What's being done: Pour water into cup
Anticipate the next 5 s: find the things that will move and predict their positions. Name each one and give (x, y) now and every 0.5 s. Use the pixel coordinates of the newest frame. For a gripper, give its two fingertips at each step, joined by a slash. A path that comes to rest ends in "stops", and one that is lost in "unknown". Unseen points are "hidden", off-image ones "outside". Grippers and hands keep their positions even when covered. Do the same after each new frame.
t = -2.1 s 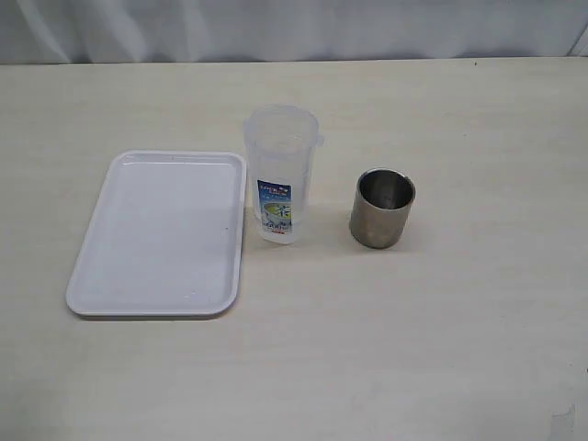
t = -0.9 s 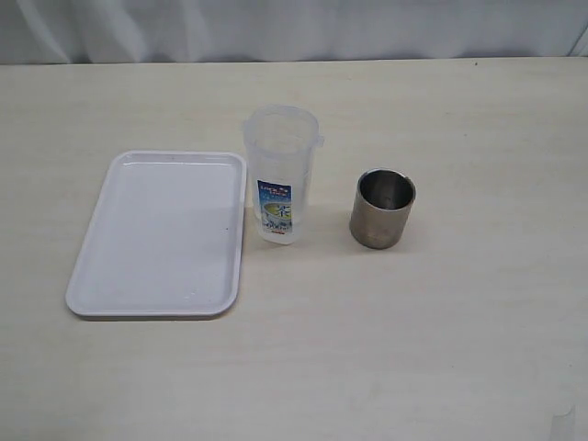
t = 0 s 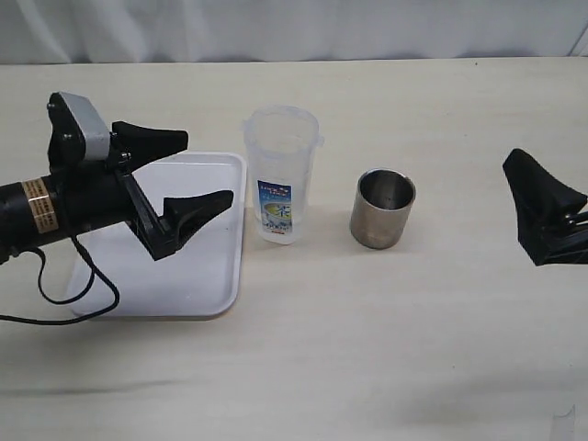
robot's left gripper: (193, 141)/(234, 196) (218, 146)/(255, 209) (242, 151)/(272, 211) (259, 151)/(282, 212) (291, 153)/(312, 218) (293, 138)/(319, 201) (300, 148)/(329, 204) (301, 150)/(325, 193) stops
robot's right gripper: (512, 151)/outside (508, 152)/outside (508, 152)/outside (508, 152)/outside (508, 152)/outside (507, 152)/outside (506, 156)/outside (505, 157)/outside (475, 181)/(566, 156) (388, 228)/(452, 191) (366, 228)/(429, 183)

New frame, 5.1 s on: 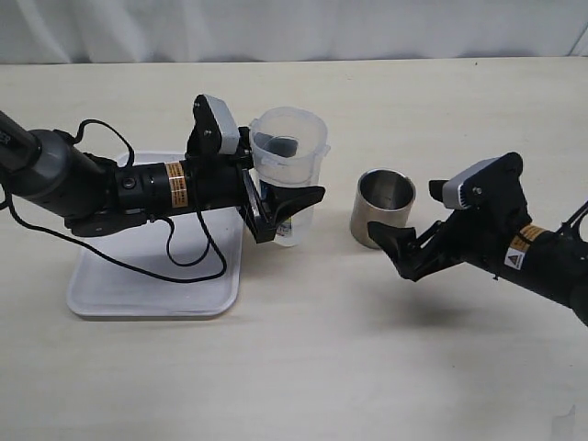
clear plastic bottle with blue label: (288, 175) (288, 175) (288, 175) (288, 175) (288, 175) (289, 147) (299, 114) (311, 97) (319, 100) (321, 104) (323, 108)
stainless steel cup: (382, 209) (382, 207) (381, 206) (380, 205) (382, 199) (380, 190) (370, 181) (359, 175) (356, 180) (352, 185) (348, 190)
robot's left gripper: (301, 150)/(325, 192) (301, 150)/(325, 192) (301, 150)/(325, 192) (301, 150)/(325, 192) (301, 150)/(325, 192) (302, 127)/(328, 167) (309, 84)/(335, 125) (331, 79)/(343, 134) (335, 78)/(337, 136) (343, 79)/(338, 138) (346, 80)/(335, 137)
robot's right gripper: (363, 228)/(425, 185) (346, 225)/(401, 183) (335, 223)/(385, 179) (336, 212)/(387, 171) (344, 206)/(381, 176) (341, 191)/(378, 161) (325, 185)/(358, 154) (316, 189)/(346, 153) (315, 193)/(343, 157) (308, 204)/(332, 162) (306, 212)/(327, 169)

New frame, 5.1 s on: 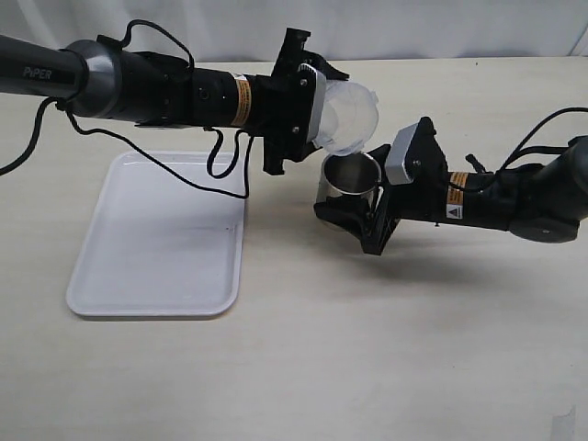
clear plastic bottle with blue label: (323, 108) (322, 108) (321, 108) (320, 106) (318, 105) (321, 104) (325, 104) (326, 104) (326, 104) (326, 103) (305, 83)
stainless steel cup: (347, 191) (345, 194) (343, 197) stops
robot's left gripper: (347, 80)/(334, 137) (348, 80)/(333, 137) (349, 81)/(332, 136) (346, 82)/(326, 135) (349, 83)/(325, 133) (360, 85)/(330, 129) (362, 85)/(329, 126) (362, 85)/(329, 126) (364, 85)/(331, 126) (363, 84)/(331, 127) (361, 79)/(337, 131)
robot's right gripper: (305, 213)/(326, 169) (305, 216)/(325, 172) (301, 222)/(318, 178) stops

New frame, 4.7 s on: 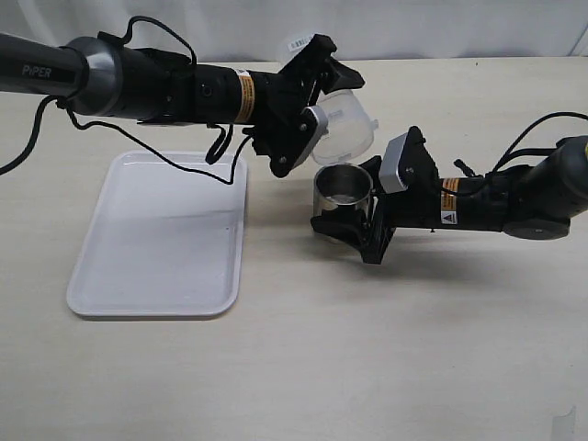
clear plastic bottle with blue label: (325, 102) (292, 71) (259, 40) (195, 24) (109, 18) (58, 18) (61, 28) (64, 37) (66, 49) stops
robot's left gripper: (362, 83)/(332, 128) (358, 70)/(340, 127) (294, 7)/(319, 61) outside/(185, 5) outside (52, 21)/(97, 22) (54, 34)/(99, 35) (56, 34)/(101, 36) (47, 51)/(108, 54) (35, 43)/(100, 49) outside

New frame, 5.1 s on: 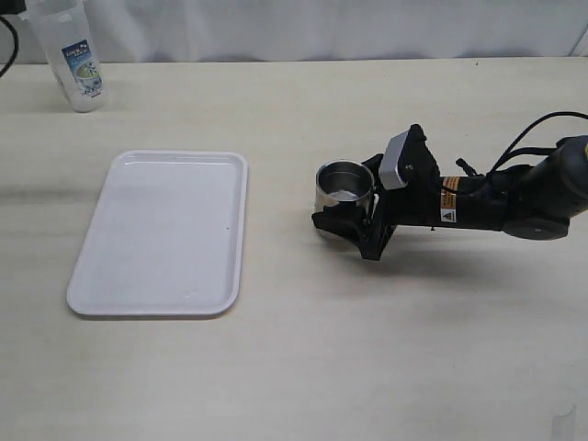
stainless steel cup: (344, 200) (343, 199) (338, 194) (295, 188) (219, 182) (177, 191) (169, 201) stops
robot's right gripper: (304, 222)/(323, 180) (304, 222)/(323, 180) (297, 216)/(315, 173) (258, 220)/(276, 172) (180, 238)/(200, 185) (112, 230)/(135, 181) (125, 239)/(148, 194) (124, 241)/(147, 195) (118, 247)/(149, 188) (89, 216)/(123, 152) (70, 104)/(73, 98)

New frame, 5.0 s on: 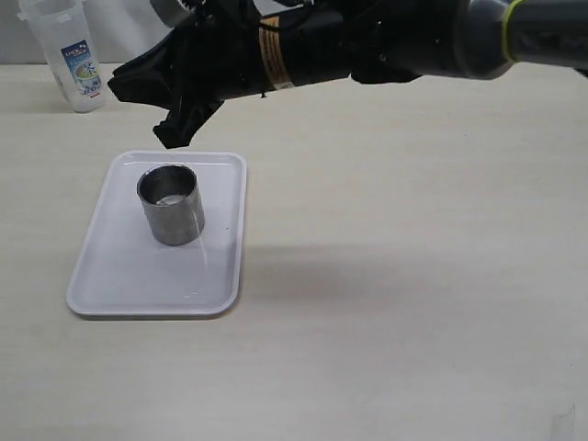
robot's right gripper: (70, 104)/(73, 98) (101, 53)/(104, 49) (138, 27)/(142, 22) (144, 27)/(148, 22) stops

